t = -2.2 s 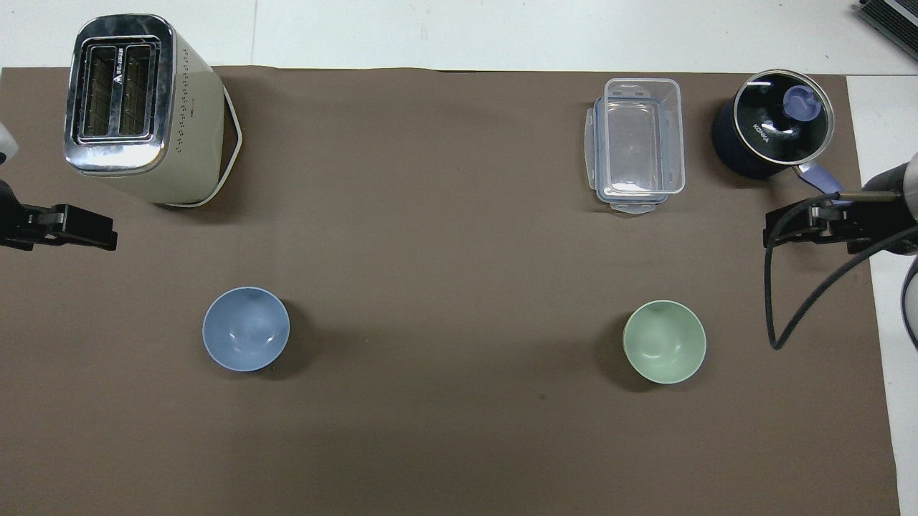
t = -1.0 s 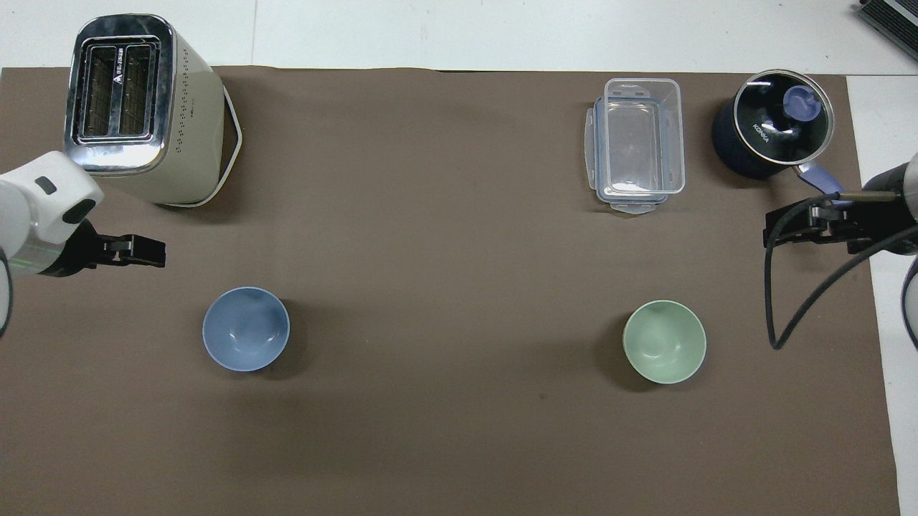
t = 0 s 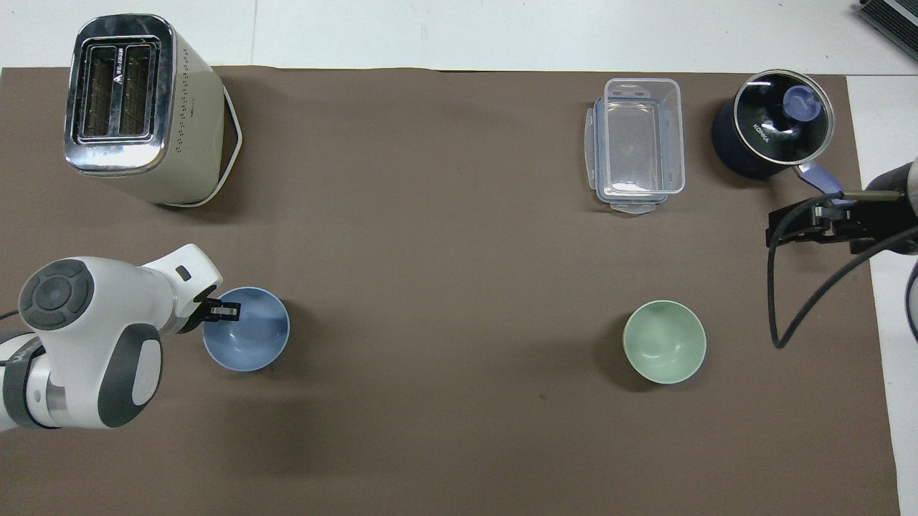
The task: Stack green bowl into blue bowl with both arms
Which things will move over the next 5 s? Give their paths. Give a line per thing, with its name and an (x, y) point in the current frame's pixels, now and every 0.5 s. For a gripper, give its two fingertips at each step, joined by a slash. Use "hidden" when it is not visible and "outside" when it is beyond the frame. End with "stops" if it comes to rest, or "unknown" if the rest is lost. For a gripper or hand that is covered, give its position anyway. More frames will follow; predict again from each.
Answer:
blue bowl: (245, 328) (252, 307) (280, 292) (389, 319) (458, 360) (463, 368) stops
robot's left gripper: (235, 309)/(206, 308) (217, 302)/(215, 302) (254, 285)/(252, 285) (360, 313)/(357, 313) (425, 353)/(423, 353) (437, 346)/(401, 345) (374, 288)/(320, 292) (249, 255)/(192, 255) (144, 259)/(73, 253) (103, 252)/(25, 247) (101, 252)/(23, 247)
robot's right gripper: (854, 244)/(773, 238) (854, 244)/(773, 238) (854, 244)/(774, 238) (857, 244)/(776, 238) (858, 244)/(778, 238) (856, 239)/(777, 232) (808, 266)/(738, 261) (761, 307)/(701, 305) (742, 328)/(688, 327) (733, 336)/(682, 336) (702, 337)/(691, 337)

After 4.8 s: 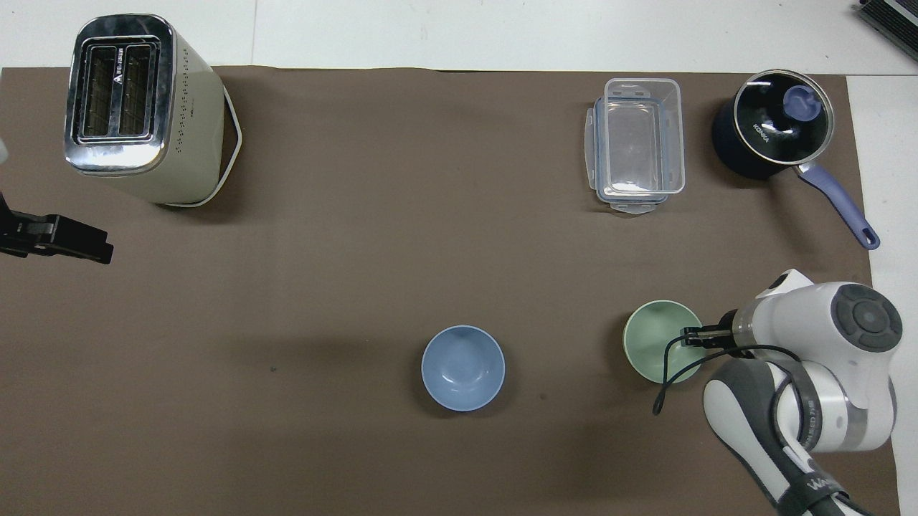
green bowl: (664, 341) (660, 334) (596, 335) (526, 348) (478, 362) (469, 359) (462, 364) stops
robot's right gripper: (717, 337)/(689, 337) (698, 332)/(695, 332) (632, 331)/(629, 331) (568, 344)/(565, 344) (522, 357)/(519, 357) (514, 357)/(511, 357) (506, 363)/(503, 363) (506, 363)/(503, 363) (516, 361)/(491, 360) (571, 345)/(515, 338) (734, 297)/(669, 287)

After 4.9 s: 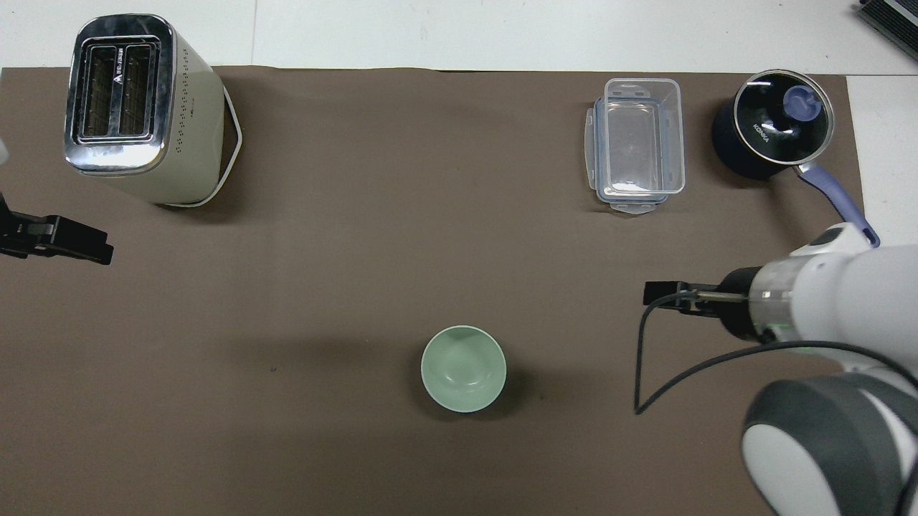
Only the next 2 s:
robot's right gripper: (708, 308)/(645, 298) (826, 236)/(746, 228) (831, 215)/(749, 207) (828, 235)/(746, 226) (830, 239)/(751, 227)

